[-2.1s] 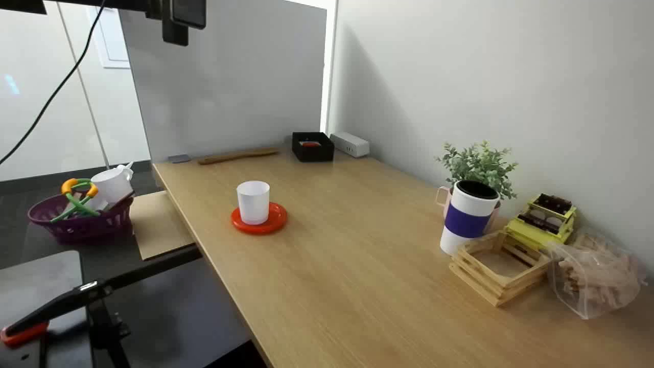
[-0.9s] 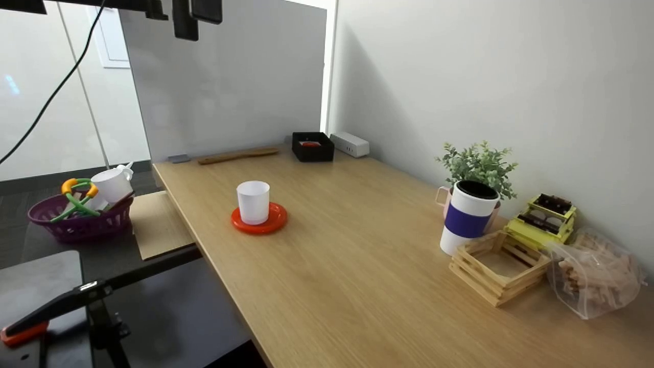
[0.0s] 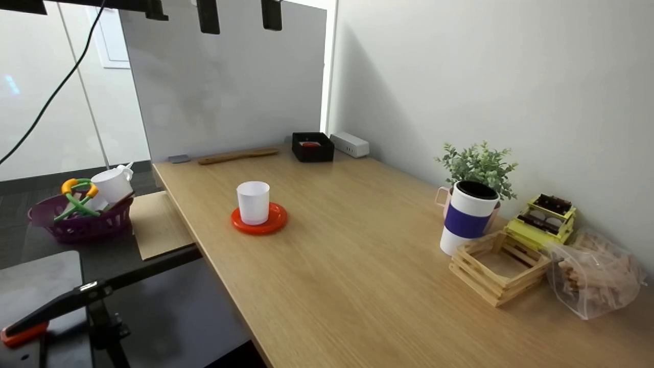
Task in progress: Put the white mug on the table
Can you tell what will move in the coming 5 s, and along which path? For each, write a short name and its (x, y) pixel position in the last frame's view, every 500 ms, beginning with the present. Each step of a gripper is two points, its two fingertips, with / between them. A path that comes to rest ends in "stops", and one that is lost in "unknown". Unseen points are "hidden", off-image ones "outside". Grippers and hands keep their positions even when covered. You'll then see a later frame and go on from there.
gripper: (273, 27)/(214, 32) (280, 34)/(212, 33) (287, 30)/(220, 29) (289, 36)/(227, 30) (297, 68)/(243, 57) (298, 73)/(245, 62) (299, 87)/(248, 73) (296, 114)/(250, 96) (293, 118)/(248, 98) (289, 123)/(246, 104) (285, 145)/(246, 129)

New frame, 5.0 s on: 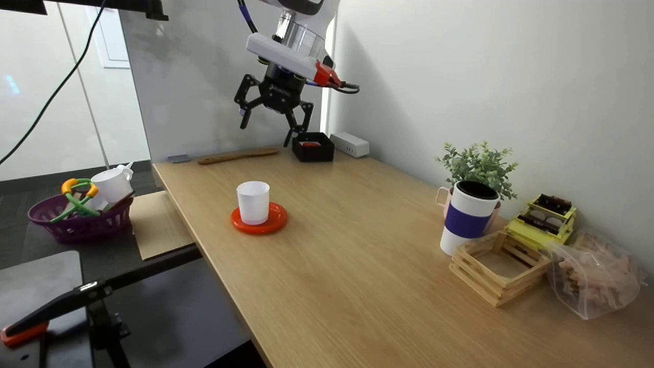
white plastic mug: (253, 202) (253, 202) (253, 202) (253, 202) (253, 202) (253, 202) (253, 202) (253, 202) (252, 202) (245, 198) (238, 193)
gripper: (285, 145)/(246, 129) (283, 156)/(247, 140) (282, 159)/(246, 143) (282, 178)/(247, 161) (281, 194)/(248, 177) (287, 203)/(256, 186) (287, 204)/(256, 187) (285, 207)/(254, 190) (266, 215)/(244, 202) (254, 209)/(248, 206) (247, 205)/(247, 205)

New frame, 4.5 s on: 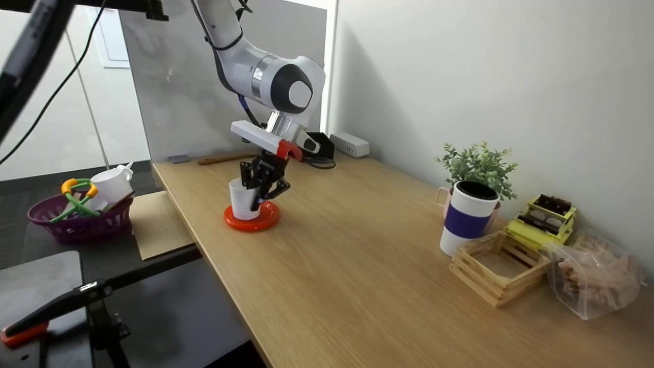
white plastic mug: (245, 198) (239, 193) (232, 188) (233, 186) (247, 188) (262, 191) (277, 204) (291, 227) (303, 230) (301, 227) (294, 223)
gripper: (255, 210)/(248, 206) (247, 205)/(247, 205) (244, 199)/(243, 199) (236, 191)/(235, 191) (244, 187)/(244, 187) (268, 197)/(268, 196) (287, 216)/(287, 215) (299, 244)/(298, 244) (308, 245)/(307, 245) (306, 242)/(305, 239) (306, 243)/(302, 227)

